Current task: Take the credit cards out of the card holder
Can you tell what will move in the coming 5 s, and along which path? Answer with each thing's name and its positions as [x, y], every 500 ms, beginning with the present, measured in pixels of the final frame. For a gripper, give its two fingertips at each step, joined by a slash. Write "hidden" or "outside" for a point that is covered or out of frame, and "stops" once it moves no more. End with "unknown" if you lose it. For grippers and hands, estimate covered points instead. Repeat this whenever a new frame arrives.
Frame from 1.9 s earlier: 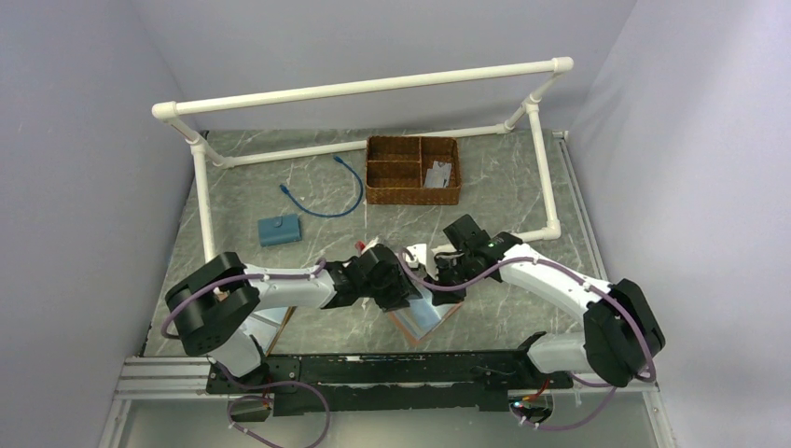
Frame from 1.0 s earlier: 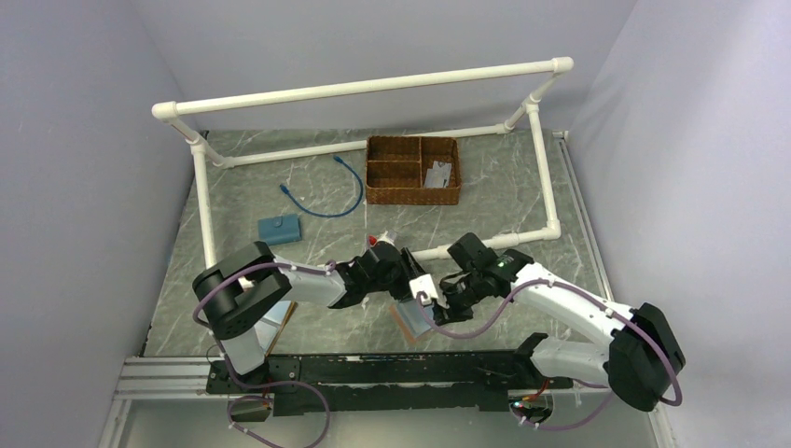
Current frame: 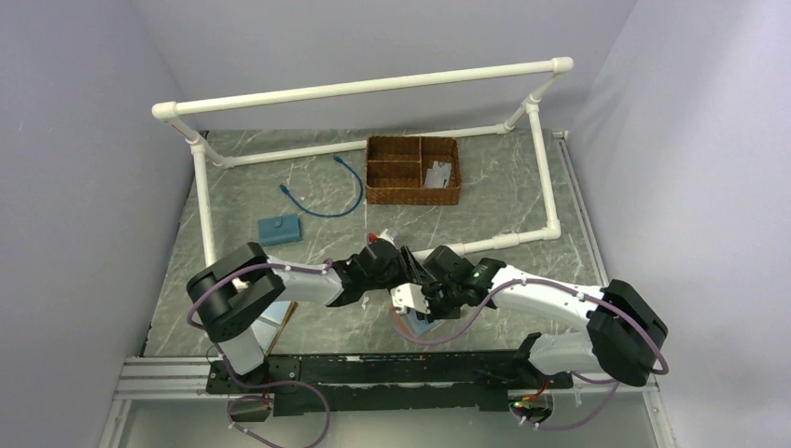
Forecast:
brown card holder with blue sleeves: [418, 307] [418, 307] [418, 307] [419, 307] [421, 307] [423, 308] [427, 311] [433, 312] stops
robot's left gripper: [425, 290]/[436, 282] [400, 287]/[413, 278] [396, 299]/[403, 294] [410, 310]/[415, 307] [407, 315]/[415, 310] [407, 315]/[415, 310] [408, 311]/[417, 306] [414, 306]/[422, 300] [422, 301]/[430, 295] [432, 299]/[443, 292] [443, 300]/[454, 293]
robot's right gripper: [432, 317]/[431, 313] [432, 309]/[431, 306] [438, 307]/[438, 304] [438, 306]/[438, 303] [438, 306]/[438, 303] [439, 306]/[439, 303] [438, 308]/[438, 305] [437, 307]/[437, 304] [439, 304]/[438, 300] [444, 299]/[444, 295] [446, 305]/[445, 301]

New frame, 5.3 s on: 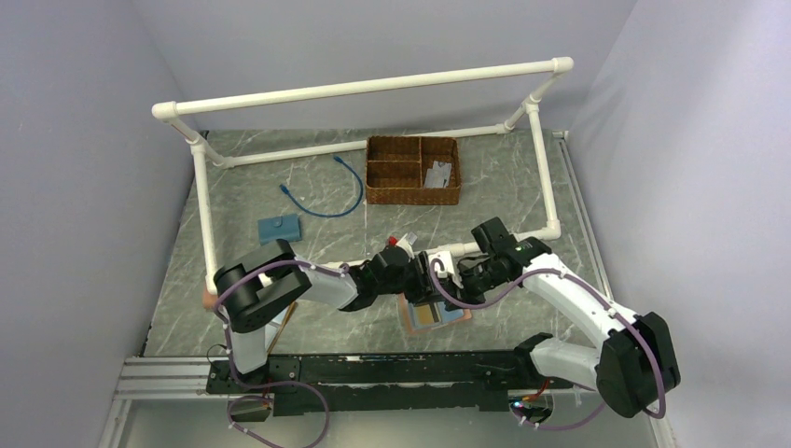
robot's left gripper: [444, 298]/[455, 291] [440, 295]/[451, 288] [417, 295]/[430, 289] [383, 300]/[401, 293] [405, 295]/[414, 293] [412, 307]/[421, 305] [411, 310]/[421, 307] [411, 303]/[420, 301] [414, 303]/[422, 301] stops

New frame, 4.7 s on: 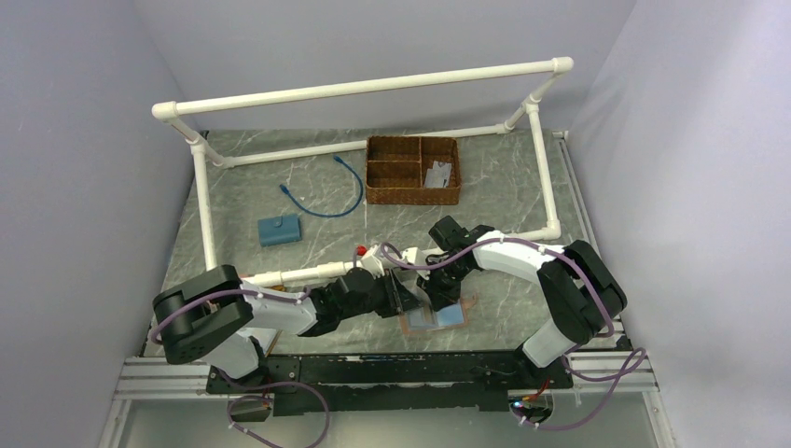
brown card holder with blue sleeves: [434, 314] [434, 314] [434, 314] [434, 314] [424, 311] [420, 301] [430, 295] [430, 290] [421, 275] stops
gold credit card: [424, 306] [424, 308] [425, 309] [423, 309] [412, 308] [410, 299] [415, 294] [418, 290] [413, 277] [415, 276] [420, 276]
robot's left gripper: [420, 303]/[423, 302] [416, 307]/[420, 306] [416, 310]/[423, 308] [421, 311]/[428, 309] [414, 309]/[414, 309] [410, 302]/[410, 302] [415, 297]/[415, 297] [418, 294]/[418, 294] [412, 283]/[412, 283] [415, 283]/[415, 283] [424, 280]/[424, 280]
robot's right gripper: [434, 310]/[434, 309] [434, 310]/[434, 309] [436, 310]/[436, 309] [435, 310]/[435, 309] [432, 307]/[432, 305] [425, 306]/[425, 303] [427, 292]/[427, 287] [427, 293]/[425, 288] [428, 287]/[426, 281] [430, 282]/[430, 275] [431, 279]/[430, 275]

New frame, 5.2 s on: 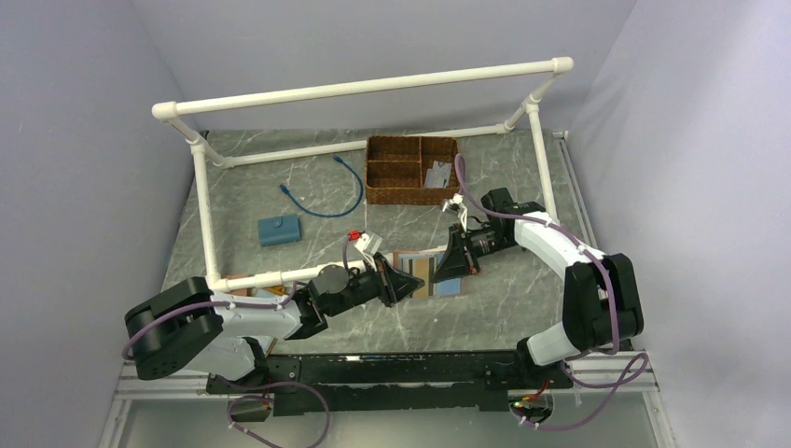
brown card holder with blue sleeves: [426, 274] [424, 277] [426, 282] [428, 289] [427, 292] [426, 293] [425, 295] [423, 295] [420, 295] [416, 296] [407, 299]
gold credit card: [423, 276] [420, 280] [422, 287] [423, 293] stops
robot's left gripper: [424, 281]/[424, 281] [418, 279]/[424, 284] [408, 279]/[414, 286] [371, 279]/[387, 295] [385, 293]/[402, 313] [399, 291]/[409, 307] [403, 295]/[410, 306] [407, 301]/[407, 301] [400, 299]/[400, 300] [394, 300]/[394, 300] [385, 305]/[385, 305]
robot's right gripper: [431, 279]/[431, 278] [430, 282]/[430, 282] [434, 287]/[434, 287] [435, 293]/[435, 293] stops

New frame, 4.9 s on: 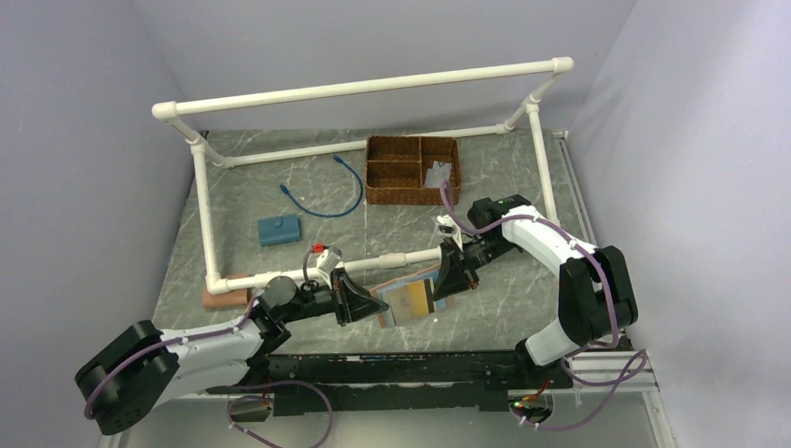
brown card holder with blue sleeves: [409, 298] [405, 303] [401, 309] [398, 314] [395, 312] [392, 311] stops
gold credit card: [420, 297] [421, 297] [421, 297] [421, 297] [421, 297] [421, 297] [421, 297] [421, 297] [419, 295] [415, 294] [413, 271]
robot's left gripper: [386, 304]/[387, 304] [378, 304]/[378, 305] [375, 312]/[375, 312] [376, 315]/[376, 315] [368, 311]/[373, 310] [347, 309]/[363, 305] [381, 293]/[395, 296] [416, 292]/[420, 297] [419, 296]/[419, 296] [410, 297]/[410, 297] [410, 271]/[410, 271]
robot's right gripper: [432, 297]/[432, 297] [433, 297]/[433, 297] [433, 297]/[433, 297] [433, 297]/[433, 297] [433, 296]/[433, 296] [433, 296]/[433, 296] [433, 296]/[433, 296] [433, 297]/[433, 297] [437, 302]/[432, 290] [443, 272]/[439, 251] [440, 243]/[441, 228]

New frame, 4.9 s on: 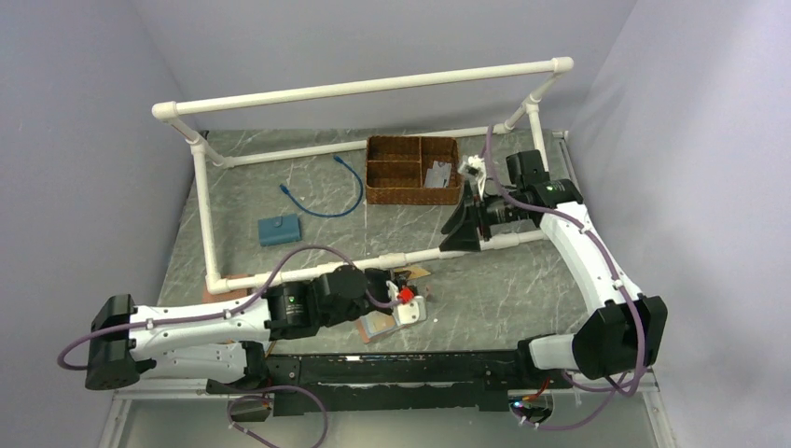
gold credit card: [412, 274] [420, 248] [425, 237] [429, 224] [433, 211] [419, 178] [399, 166] [398, 174] [396, 180] stops
robot's left gripper: [410, 273]/[410, 273] [421, 251]/[421, 251] [427, 244]/[427, 244] [426, 237]/[430, 253] [402, 247]/[422, 285] [351, 259]/[381, 280] [322, 264]/[355, 281] [316, 265]/[350, 281] [317, 266]/[350, 283] [329, 278]/[359, 291] [341, 297]/[368, 301]
robot's right gripper: [440, 246]/[441, 231] [434, 230]/[439, 234] [431, 227]/[436, 236] [429, 234]/[429, 234] [434, 206]/[434, 206] [417, 182]/[418, 182] [397, 159]/[397, 159] [397, 174]/[397, 174] [401, 174]/[405, 166] [404, 177]/[410, 164] [421, 272]/[419, 244]

